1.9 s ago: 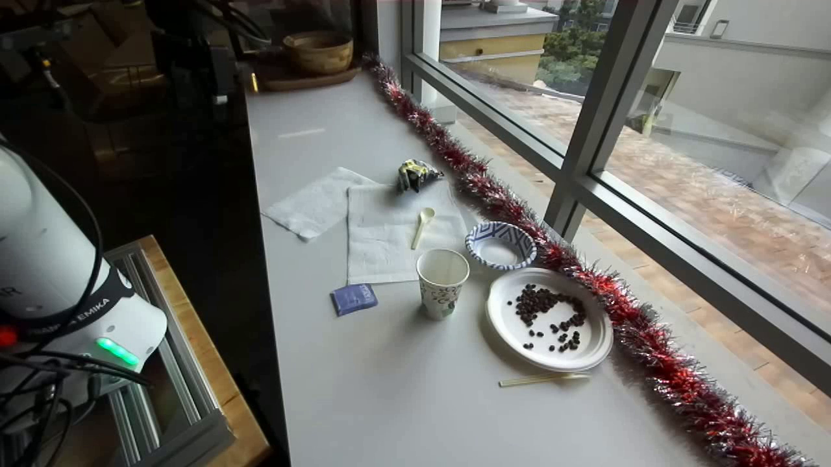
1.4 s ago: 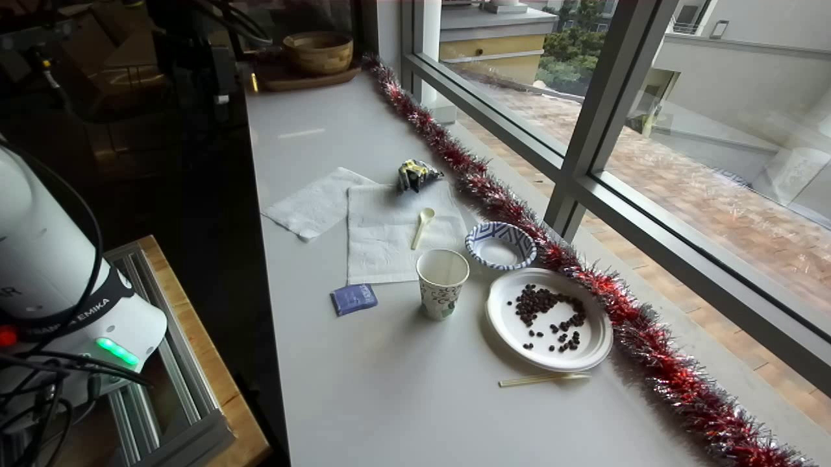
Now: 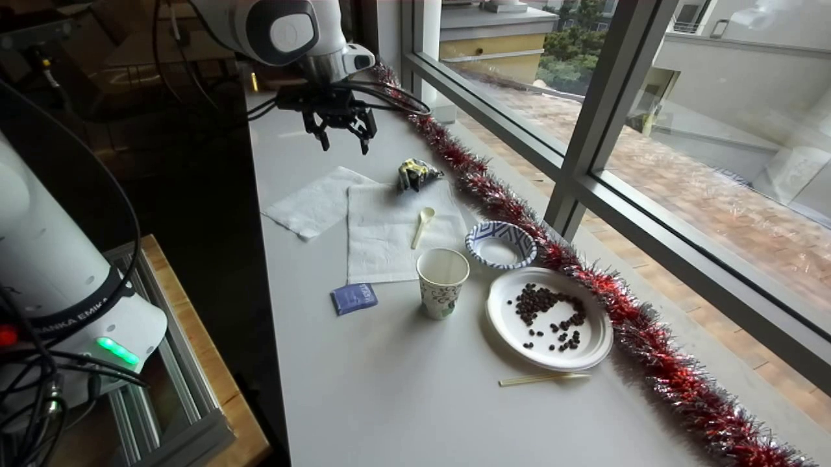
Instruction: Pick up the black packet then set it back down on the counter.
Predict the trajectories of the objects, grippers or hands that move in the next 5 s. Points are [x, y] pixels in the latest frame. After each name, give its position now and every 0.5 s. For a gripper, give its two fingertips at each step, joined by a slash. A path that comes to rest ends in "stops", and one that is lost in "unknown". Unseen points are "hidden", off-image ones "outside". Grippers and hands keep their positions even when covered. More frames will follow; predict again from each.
gripper: [364, 152]/[329, 149] [384, 168]/[350, 164] [386, 166]/[353, 163] [388, 182]/[357, 175] [396, 191]/[366, 181] [400, 191]/[373, 183] [402, 188]/[376, 183] [405, 186]/[380, 181] [410, 184]/[386, 180] [401, 182]/[391, 181] [388, 179]/[387, 179]

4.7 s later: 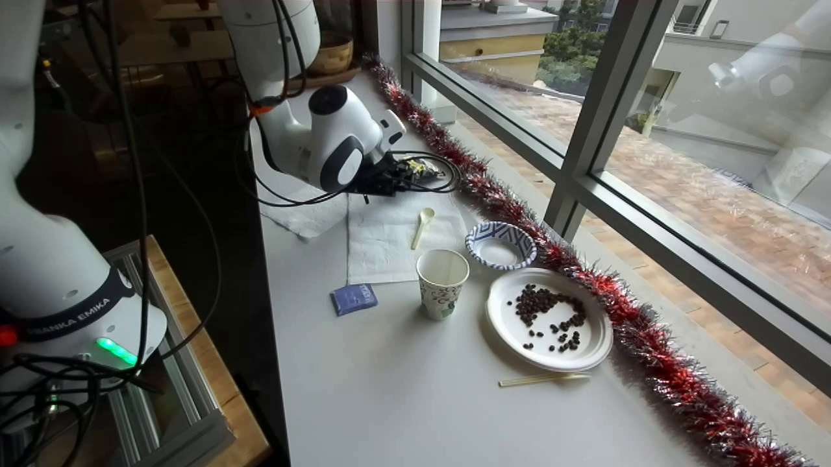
black snack packet: [417, 171] [406, 169] [394, 167] [380, 167] [369, 179] stops
gripper: [397, 181]/[392, 181] [383, 177]/[382, 177] [358, 174]/[357, 174] [359, 164]/[358, 164] [345, 146]/[343, 146] [344, 143]/[342, 143] [356, 181]/[338, 173] [358, 197]/[325, 181] [349, 200]/[323, 189] [364, 198]/[338, 189] [368, 195]/[341, 188]

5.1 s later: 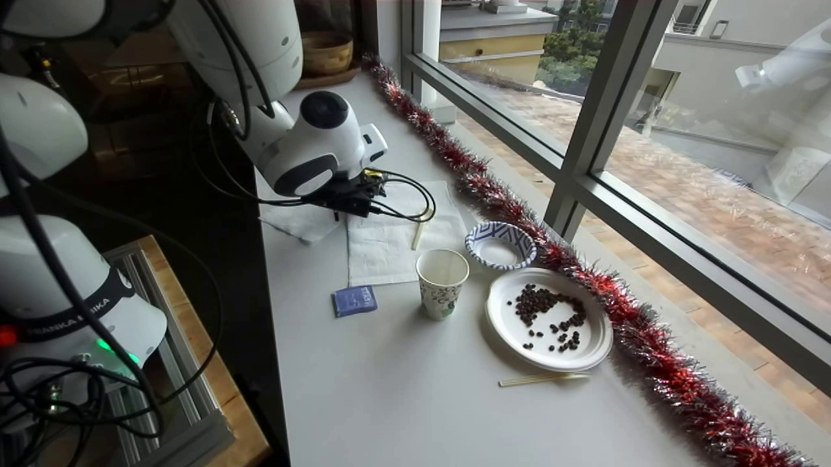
black snack packet: [366, 184] [366, 183] [366, 182] [366, 180] [355, 173] [341, 168] [319, 158] [309, 144] [345, 140] [370, 144] [381, 146]
gripper: [368, 194]/[341, 188] [372, 188]/[347, 186] [369, 187]/[349, 187] [360, 185]/[358, 185] [345, 178]/[343, 178] [325, 160]/[324, 160] [314, 139]/[313, 138] [308, 112]/[307, 111] [342, 112]/[342, 111] [362, 118]/[361, 118] [376, 119]/[375, 119]

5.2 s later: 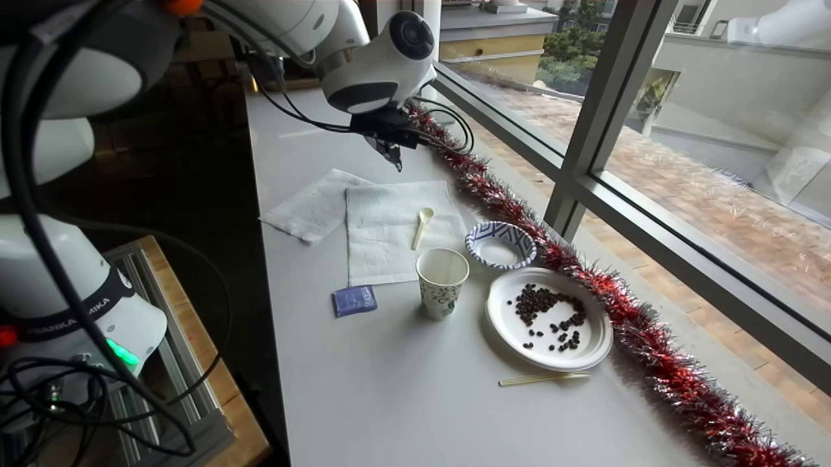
black snack packet: [384, 147] [386, 148] [396, 148] [418, 154] [436, 158] [447, 160] [448, 165] [434, 158] [421, 140] [413, 139] [413, 150]
gripper: [377, 121]/[376, 121] [379, 121]/[379, 121] [388, 123]/[388, 123] [408, 126]/[408, 126] [431, 138]/[431, 138] [445, 137]/[444, 138] [442, 140]/[442, 140] [429, 135]/[428, 136] [414, 109]/[414, 109] [407, 124]/[407, 125] [406, 148]/[406, 148]

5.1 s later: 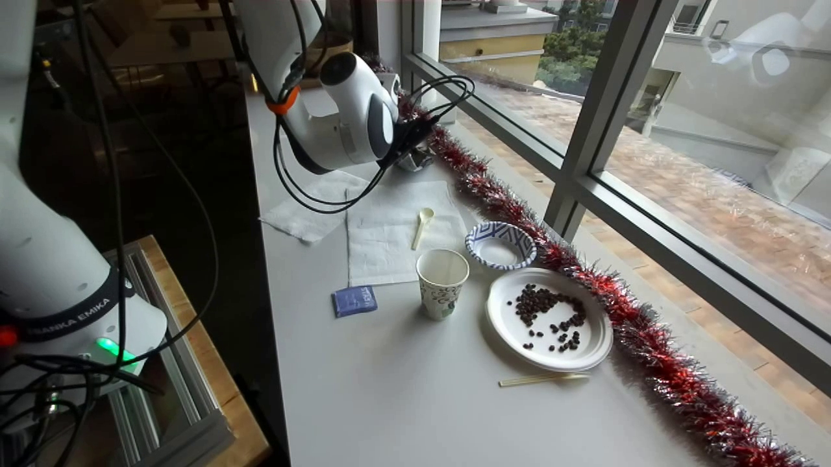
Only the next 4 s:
black snack packet: [413, 152] [407, 166] [399, 174] [398, 176] [408, 174] [415, 172] stops
gripper: [406, 150]/[405, 150] [399, 168]/[399, 169] [387, 182]/[387, 182] [387, 182]/[387, 182] [398, 177]/[390, 179] [407, 168]/[382, 171] [413, 161]/[377, 161] [419, 140]/[381, 142] [419, 143]/[381, 145]

